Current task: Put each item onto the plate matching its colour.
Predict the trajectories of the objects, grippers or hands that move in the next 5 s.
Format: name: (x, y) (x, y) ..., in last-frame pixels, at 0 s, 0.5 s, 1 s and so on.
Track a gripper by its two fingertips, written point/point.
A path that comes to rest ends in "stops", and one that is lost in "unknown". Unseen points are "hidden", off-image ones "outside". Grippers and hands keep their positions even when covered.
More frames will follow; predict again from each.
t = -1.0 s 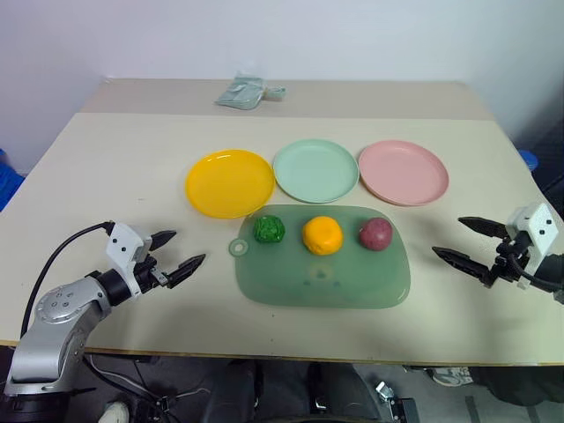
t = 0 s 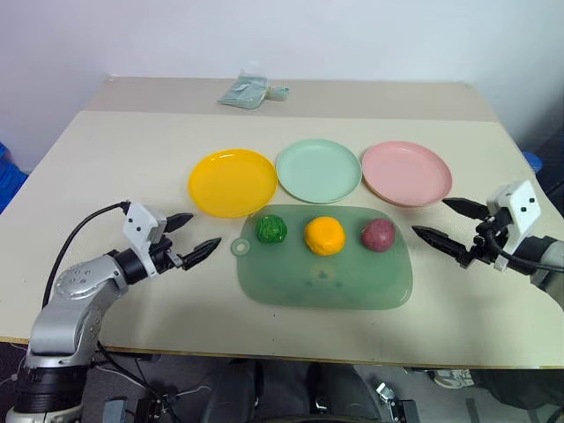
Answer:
green leafy vegetable: (270, 229) (270, 229) (270, 229) (278, 168) (306, 162) (306, 170) stops
yellow-orange fruit: (324, 235) (324, 235) (324, 235) (324, 235) (324, 235) (324, 235) (324, 235) (261, 160) (218, 175) stops
left gripper: (194, 214)/(221, 238) (235, 209)/(252, 238) (259, 218)/(269, 241) (265, 166)/(279, 182) (294, 160)/(314, 172) (291, 189)/(304, 223) (321, 213)/(330, 252) (248, 152)/(271, 171) (209, 169)/(234, 177) (218, 175)/(245, 189) (240, 190)/(264, 222)
right gripper: (441, 200)/(412, 226) (411, 188)/(384, 223) (362, 222)/(344, 263) (426, 219)/(400, 253) (422, 220)/(395, 255) (431, 225)/(404, 257) (421, 219)/(395, 253) (419, 215)/(389, 249) (401, 209)/(375, 242) (389, 215)/(364, 241) (388, 220)/(368, 238)

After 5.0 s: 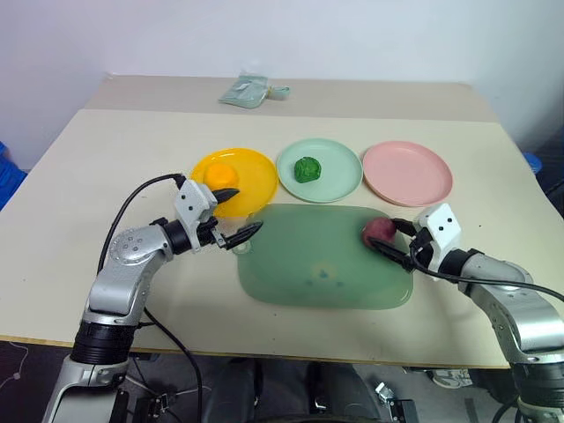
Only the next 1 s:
purple-red fruit: (377, 234) (397, 170) (396, 173)
left gripper: (240, 190)/(264, 222) (270, 210)/(290, 247) (222, 189)/(251, 219)
right gripper: (388, 220)/(368, 238) (398, 161)/(385, 174) (420, 163)/(386, 190)

